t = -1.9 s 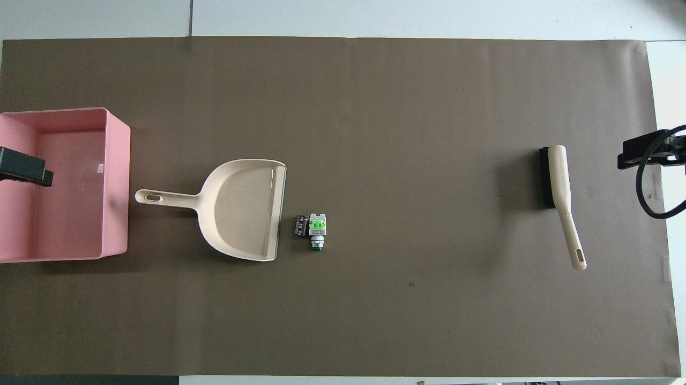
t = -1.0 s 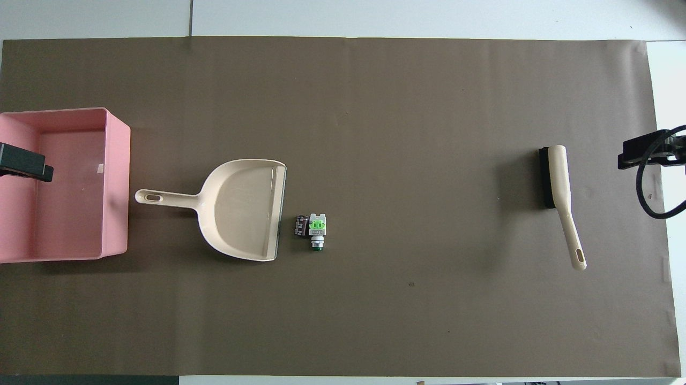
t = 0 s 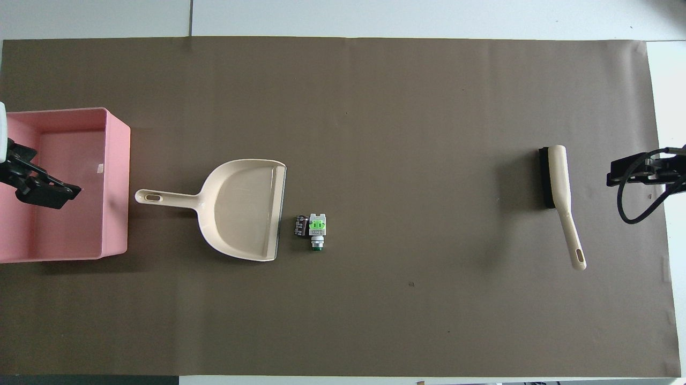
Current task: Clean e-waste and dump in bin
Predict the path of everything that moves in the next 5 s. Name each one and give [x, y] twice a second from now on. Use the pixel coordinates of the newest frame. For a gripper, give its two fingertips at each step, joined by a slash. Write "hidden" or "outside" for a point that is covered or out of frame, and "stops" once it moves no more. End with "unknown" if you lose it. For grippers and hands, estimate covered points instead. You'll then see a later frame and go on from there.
beige dustpan: [227, 207] [227, 207] [227, 207] [227, 207] [226, 207] [226, 207] [228, 200] [215, 202] [217, 211] [227, 219] [233, 224]
beige hand brush with black bristles: [561, 200] [561, 200] [561, 200] [561, 200] [561, 200] [561, 200] [558, 199] [537, 192] [479, 205] [405, 235] [364, 254]
robot's left gripper: [68, 190]/[25, 156] [104, 212]/[93, 165] [153, 224]/[148, 182] [180, 227]/[175, 190] [185, 227]/[180, 193] [185, 214]/[181, 189] [188, 209]/[186, 194] [174, 211]/[173, 197] [170, 212]/[172, 198] [184, 220]/[186, 206] [191, 226]/[192, 212]
robot's right gripper: [669, 186]/[613, 179] [613, 211]/[569, 206] [594, 227]/[553, 226] [592, 230]/[554, 230] [589, 231]/[555, 232] [587, 231]/[556, 232] [570, 233]/[559, 232] [551, 225]/[540, 225] [482, 238]/[470, 237] [407, 276]/[395, 275] [369, 293]/[358, 293]

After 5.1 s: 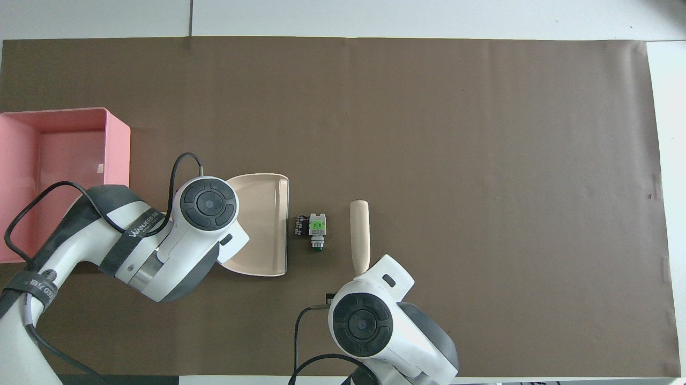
beige dustpan: [234, 225] [235, 225] [235, 225] [230, 215] [222, 216] [153, 198] [54, 187] [20, 184] [9, 188] [2, 191] [2, 188]
beige hand brush with black bristles: [361, 256] [309, 259] [269, 260] [266, 256] [346, 239] [501, 179] [567, 186] [562, 197] [567, 201] stops
black capacitor: [301, 226] [281, 227] hidden [223, 220] [214, 222] [146, 209] [48, 198] [11, 191] [13, 192] [21, 203] [45, 203]
grey and green push-button switch: [317, 231] [294, 232] [255, 240] [251, 231] [243, 231] [179, 215] [81, 204] [43, 199] [28, 203] [63, 208] [89, 209]
robot's left gripper: [191, 226]/[192, 212] [192, 227]/[193, 213] [193, 226]/[194, 212] [190, 219]/[190, 205] [181, 219]/[181, 205] [106, 208]/[106, 192] outside outside outside outside outside
robot's right gripper: [367, 294]/[356, 294] [316, 295]/[305, 296] [273, 300]/[262, 301] [273, 295]/[261, 296] [351, 277]/[337, 277] [511, 217]/[498, 216] [581, 222]/[569, 222] [576, 230]/[565, 230] [580, 235]/[569, 235] [580, 236]/[567, 236] [592, 226]/[555, 228]

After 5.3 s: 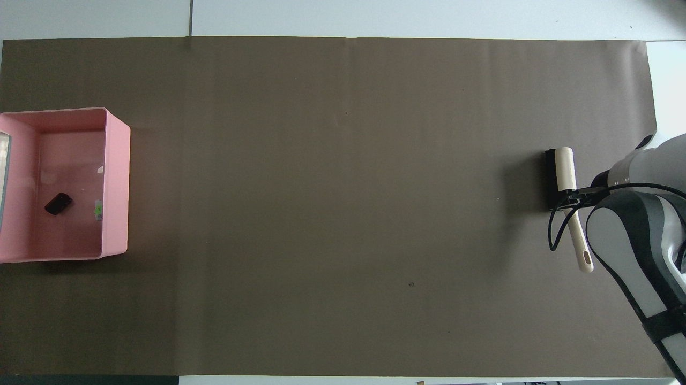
beige dustpan: [2, 187] [18, 181] [111, 199] [194, 215] [223, 220] stops
black capacitor: [58, 203] hidden hidden [44, 183] [44, 183] [44, 183] hidden hidden [44, 183] stops
robot's left gripper: outside outside [58, 198]/[62, 182] [155, 218]/[157, 204] [181, 221]/[182, 207] [172, 227]/[174, 194] [110, 248]/[86, 212] [87, 220]/[38, 205] [52, 185]/outside [32, 175]/outside [28, 180]/outside
robot's right gripper: [595, 201]/[552, 204] [630, 160]/[576, 160] outside/[636, 163] outside/[643, 167] outside/[638, 166] outside/[622, 167] outside/[625, 158] stops

